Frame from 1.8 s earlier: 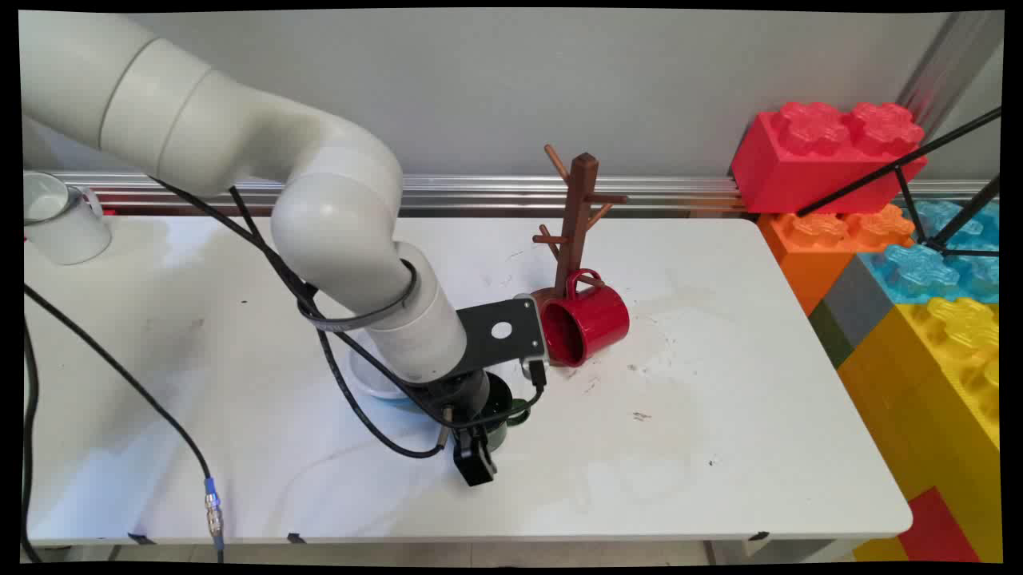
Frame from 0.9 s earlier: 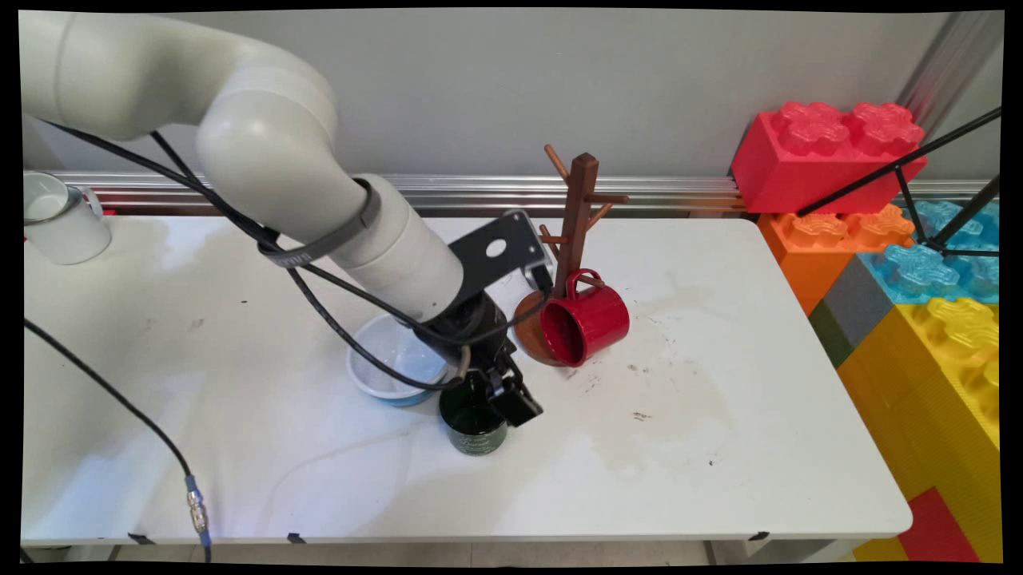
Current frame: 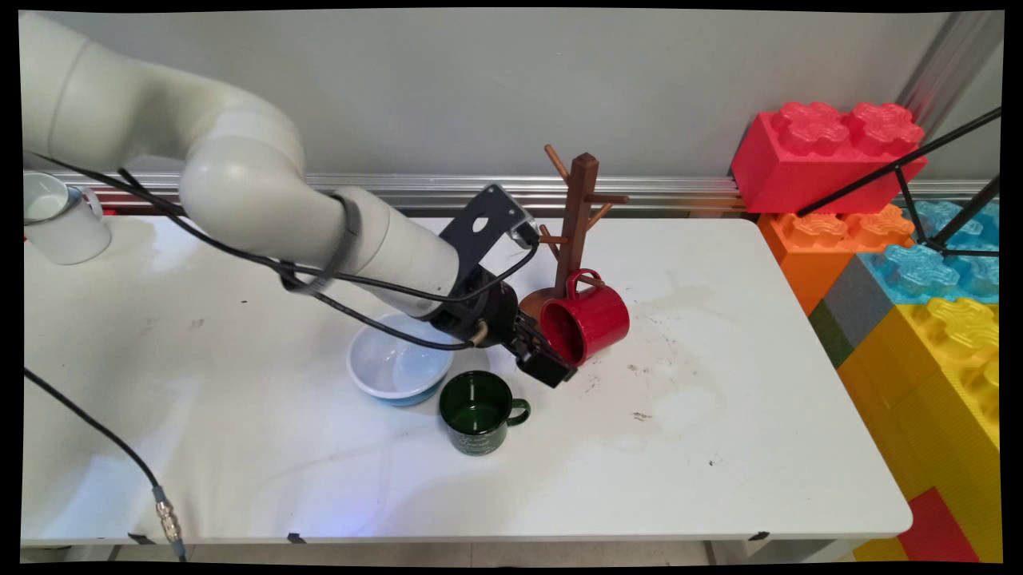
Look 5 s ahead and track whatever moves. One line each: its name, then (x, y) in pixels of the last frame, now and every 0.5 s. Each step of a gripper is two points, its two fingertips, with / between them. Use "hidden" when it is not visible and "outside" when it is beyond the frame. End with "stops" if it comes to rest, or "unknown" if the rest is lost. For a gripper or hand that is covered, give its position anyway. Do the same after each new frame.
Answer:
black robot gripper: (566, 380)/(537, 327) (589, 374)/(560, 319) (601, 371)/(572, 316) (611, 368)/(583, 312) (617, 365)/(589, 309) (622, 362)/(593, 307) (626, 355)/(596, 307) (624, 344)/(602, 315) (612, 339)/(601, 323) (598, 339)/(591, 328) (600, 338)/(595, 329)

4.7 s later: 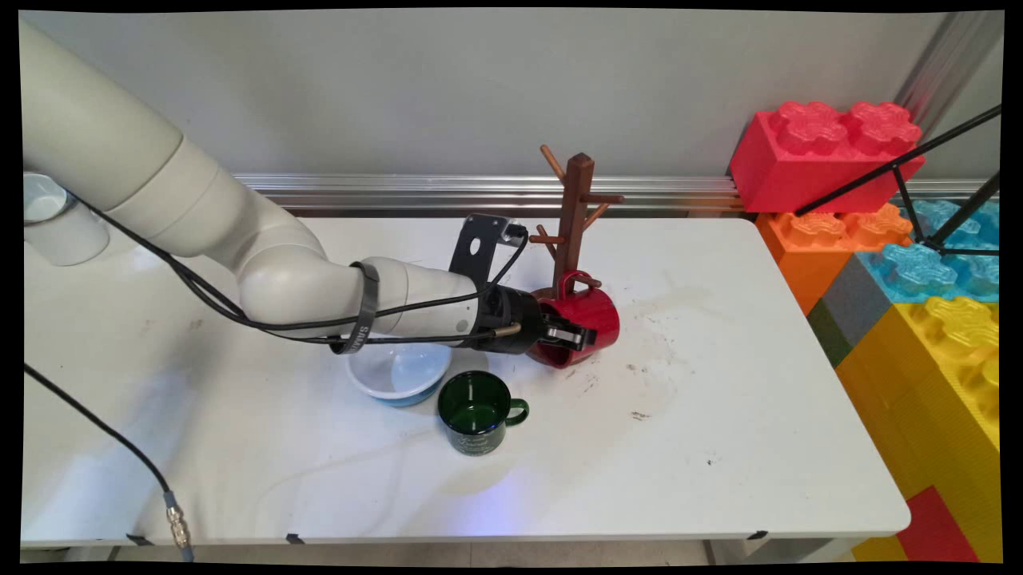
red mug: (577, 323) (588, 321) (600, 320) (608, 321) (614, 323) (615, 322) (596, 308) (549, 278) (473, 273) (408, 257) (379, 230)
black robot gripper: (593, 339)/(588, 329) (603, 338)/(598, 328) (613, 337)/(608, 328) (621, 339)/(616, 329) (628, 342)/(623, 333) (629, 343)/(624, 333) (609, 331)/(606, 321) (562, 300)/(560, 291) (481, 297)/(481, 287) (410, 282)/(411, 272) (377, 258)/(378, 248)

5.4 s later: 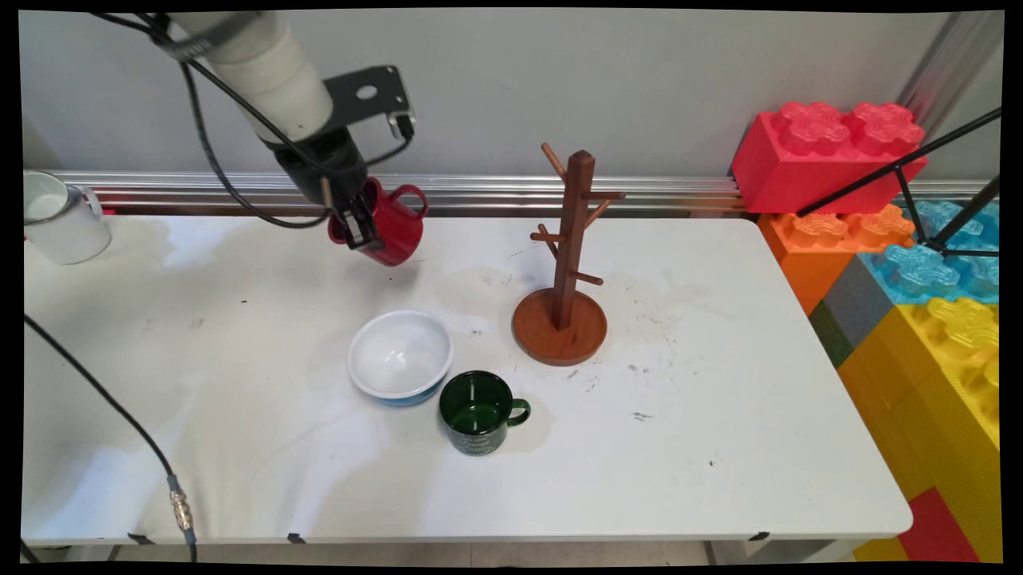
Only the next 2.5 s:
red mug: (379, 222) (395, 239) (412, 255) (425, 269) (422, 275) (422, 280)
black robot gripper: (377, 249)/(377, 240) (400, 266)/(399, 256) (423, 282)/(421, 273) (441, 296)/(438, 287) (440, 301)/(437, 292) (438, 306)/(435, 296)

